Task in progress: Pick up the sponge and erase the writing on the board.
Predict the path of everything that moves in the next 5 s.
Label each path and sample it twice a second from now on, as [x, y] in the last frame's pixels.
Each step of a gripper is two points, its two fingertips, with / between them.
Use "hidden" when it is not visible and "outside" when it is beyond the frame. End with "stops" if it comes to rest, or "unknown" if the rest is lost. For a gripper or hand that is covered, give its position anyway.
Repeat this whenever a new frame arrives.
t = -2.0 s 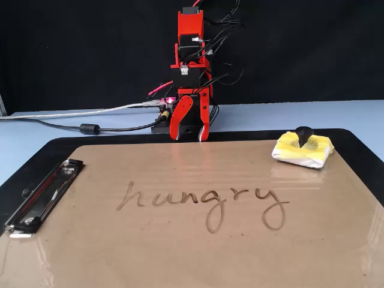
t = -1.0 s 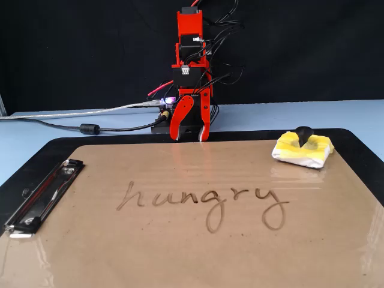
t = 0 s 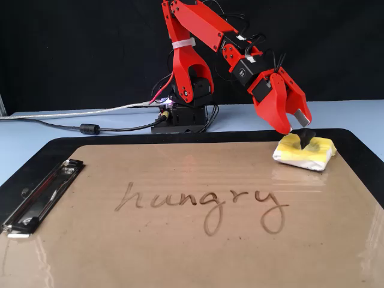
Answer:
yellow and white sponge with black knob: [304, 151] [304, 151] [304, 151] [296, 148] [222, 165] [178, 181] [144, 195] [129, 196] [140, 182] [140, 178] [143, 175]
red robot gripper: [289, 133]/[307, 125] [296, 146]/[312, 138] [306, 152]/[319, 144] [300, 148]/[308, 143] [221, 166]/[233, 165] [169, 182]/[181, 182] [127, 195]/[139, 197] [108, 197]/[119, 199] [121, 183]/[132, 186] [122, 179]/[132, 181] [125, 176]/[134, 178]

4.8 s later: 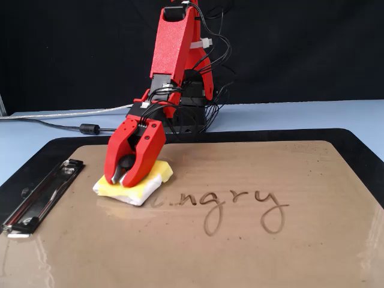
yellow and white sponge with black knob: [133, 181] [157, 166] [170, 165] [180, 167] [192, 182] [204, 200] [215, 215] [222, 202] [222, 164] [223, 163] [240, 170]
red robot gripper: [113, 182]/[122, 185] [141, 166]/[150, 168] [157, 167]/[167, 168] [170, 171]/[180, 171] [183, 186]/[194, 186] [197, 204]/[208, 204] [209, 219]/[221, 219] [217, 207]/[229, 206] [220, 169]/[229, 168] [221, 167]/[231, 166] [241, 174]/[251, 172]

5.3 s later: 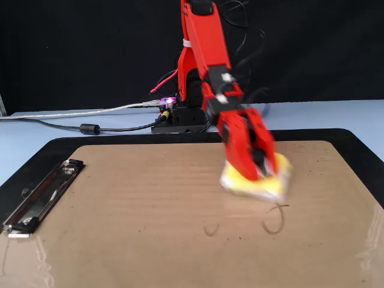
yellow and white sponge with black knob: [256, 175] [264, 198] [243, 216] [224, 230] [197, 234] [258, 183] [307, 144] stops
red robot gripper: [260, 179]/[271, 176] [267, 201]/[279, 198] [242, 218]/[255, 216] [219, 231]/[232, 230] [189, 236]/[202, 236] [260, 188]/[270, 185] [316, 150]/[323, 144] [315, 142]/[332, 129] [252, 121]/[278, 111] [194, 113]/[219, 110] [177, 123]/[201, 124]

